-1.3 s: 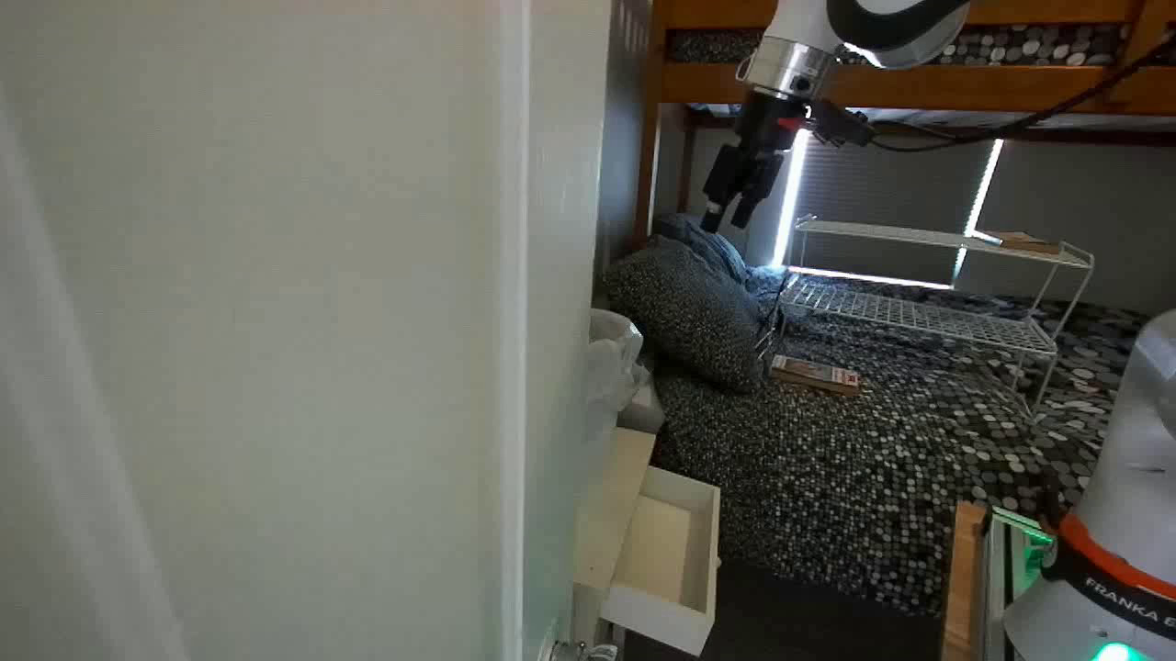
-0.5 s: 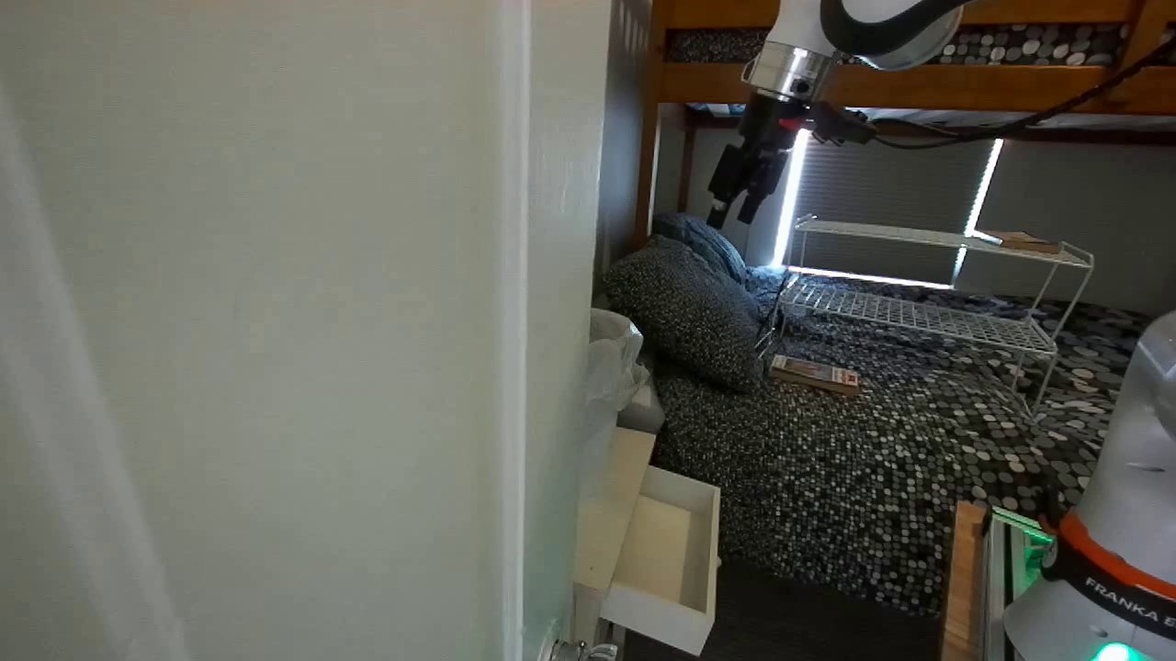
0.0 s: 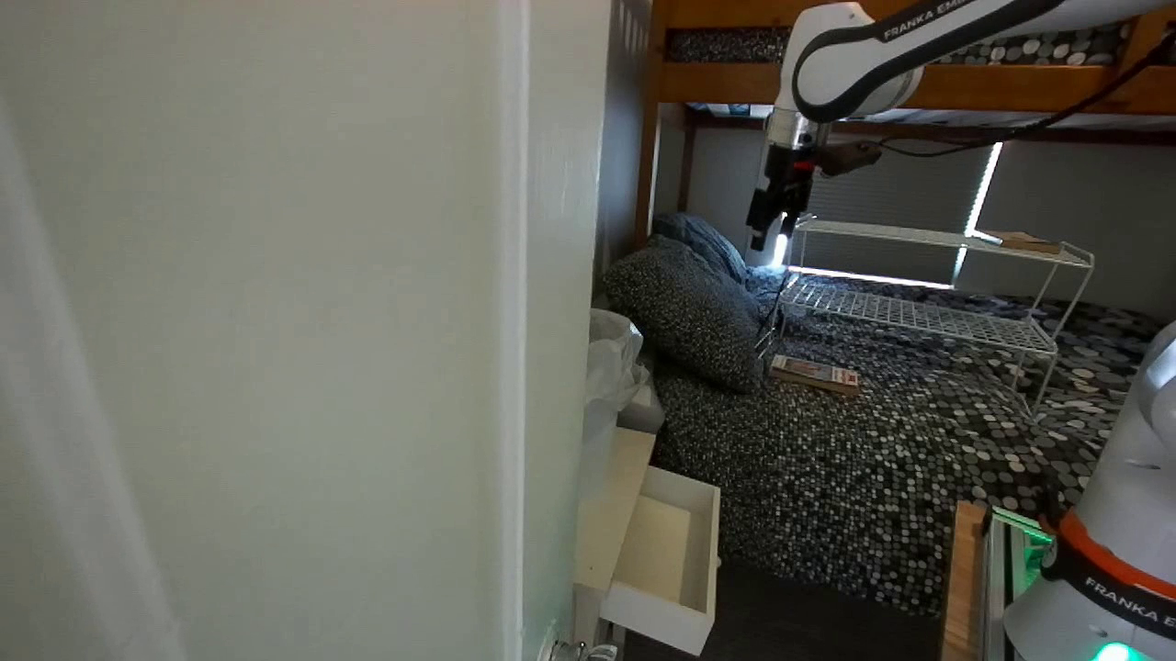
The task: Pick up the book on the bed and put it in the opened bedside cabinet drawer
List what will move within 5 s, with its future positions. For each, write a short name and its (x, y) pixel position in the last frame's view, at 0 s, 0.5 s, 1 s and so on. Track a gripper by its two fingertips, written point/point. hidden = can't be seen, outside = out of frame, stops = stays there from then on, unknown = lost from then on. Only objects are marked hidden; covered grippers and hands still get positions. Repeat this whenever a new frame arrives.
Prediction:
gripper: (784, 237)/(758, 249) (793, 259)/(769, 278) (795, 264)/(769, 283) (802, 283)/(778, 306) (809, 337)/(788, 363) (799, 343)/(779, 368) (789, 351)/(771, 376) (789, 357)/(771, 383) (788, 358)/(771, 384) (788, 363)/(776, 383) (785, 368)/(781, 375)

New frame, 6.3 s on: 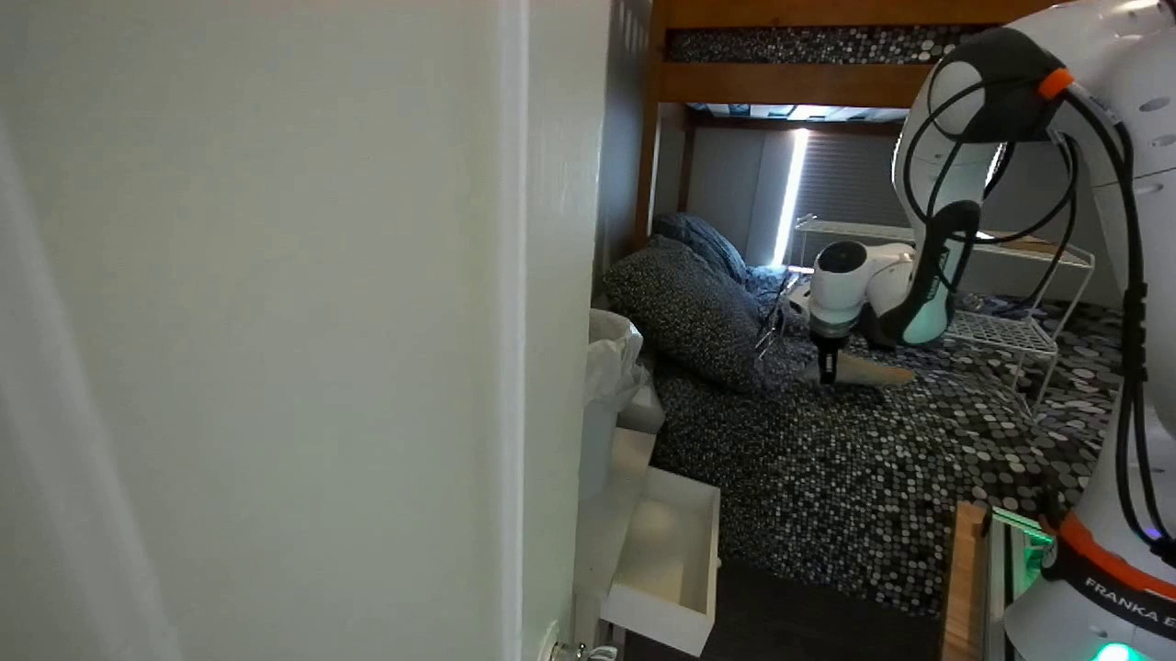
paperback book with illustrated cover: (865, 369) (862, 370) (858, 370) (850, 374) (790, 420) (734, 449) (736, 493) (720, 499) (704, 505) (686, 518) (667, 529)
gripper: (821, 367)/(822, 372) (807, 346)/(809, 352) (845, 379)/(849, 384) (835, 377)/(840, 383) (784, 422)/(790, 427) (732, 474)/(739, 479) (738, 516)/(746, 521) (724, 511)/(732, 516) (702, 511)/(709, 516) (681, 532)/(689, 537) (663, 542)/(670, 547)

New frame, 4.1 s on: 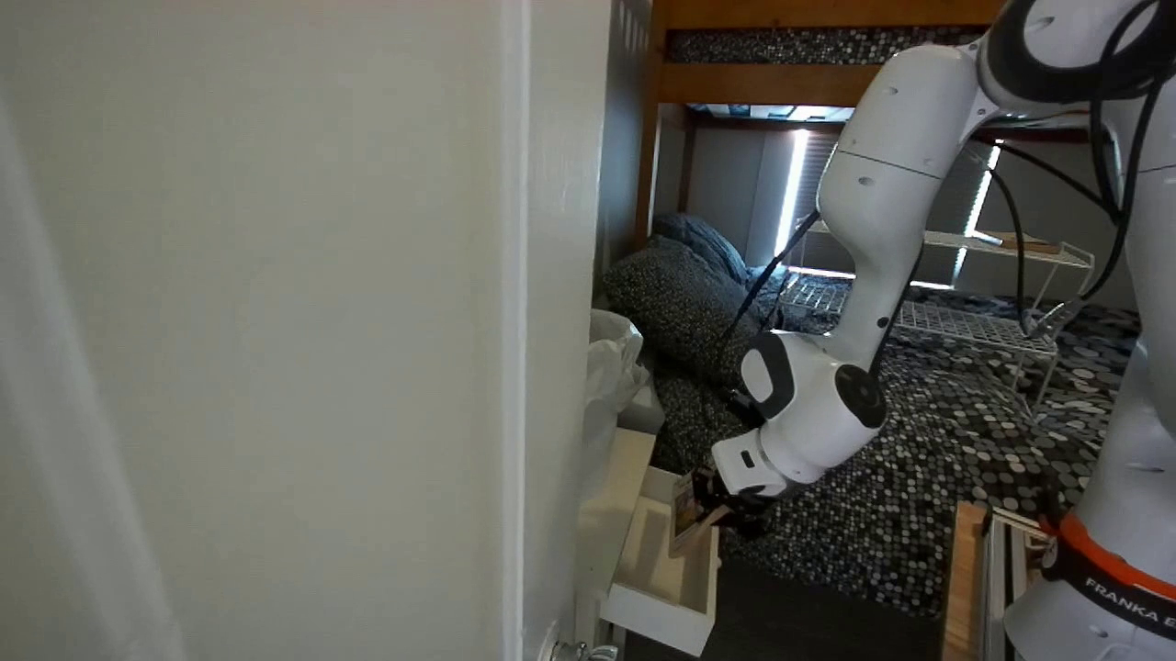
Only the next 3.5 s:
paperback book with illustrated cover: (700, 507) (681, 522) (663, 531) (652, 533) (650, 541) stops
gripper: (697, 517)/(704, 523) (677, 534)/(684, 539) (657, 546)/(664, 551) (646, 546)/(653, 551) (642, 547)/(669, 564) (647, 551)/(695, 575) (644, 534)/(695, 557) (685, 464)/(734, 499)

